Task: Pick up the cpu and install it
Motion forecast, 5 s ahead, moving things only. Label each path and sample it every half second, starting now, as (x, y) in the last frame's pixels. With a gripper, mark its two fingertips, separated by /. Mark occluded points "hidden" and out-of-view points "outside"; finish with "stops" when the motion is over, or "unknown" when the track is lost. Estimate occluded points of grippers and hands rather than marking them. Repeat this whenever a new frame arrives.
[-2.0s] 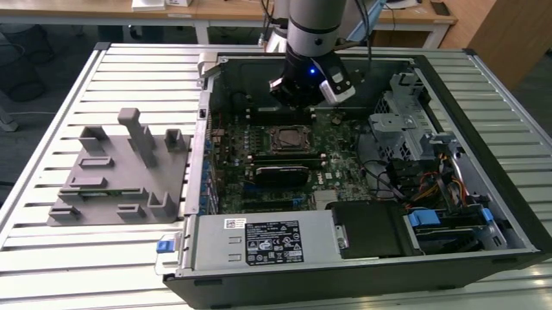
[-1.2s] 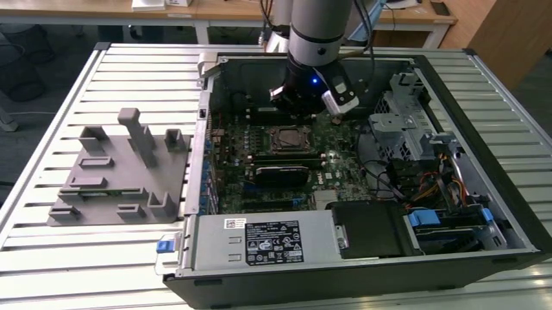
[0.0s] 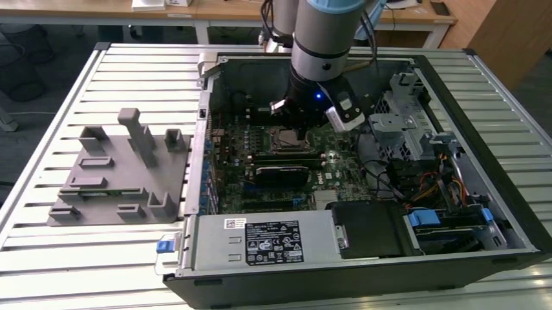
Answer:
gripper: (299, 139)/(299, 139) (296, 141)/(296, 141) (295, 144)/(295, 144) (289, 145)/(289, 145) (287, 147)/(286, 147) (285, 150)/(285, 150) (284, 152)/(284, 152) stops

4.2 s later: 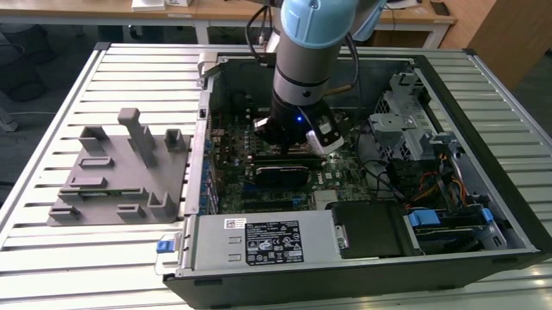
gripper: (282, 153)/(282, 153) (282, 154)/(282, 154) (279, 154)/(279, 154) (277, 154)/(277, 154) (276, 154)/(276, 154) (275, 154)/(275, 155) (274, 154)/(274, 154) (272, 154)/(272, 154) stops

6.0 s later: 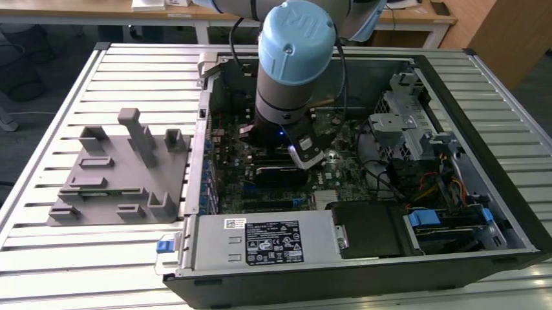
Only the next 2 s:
gripper: (269, 150)/(269, 150) (270, 147)/(269, 147) (270, 143)/(269, 143) (270, 139)/(270, 139) (270, 136)/(270, 136)

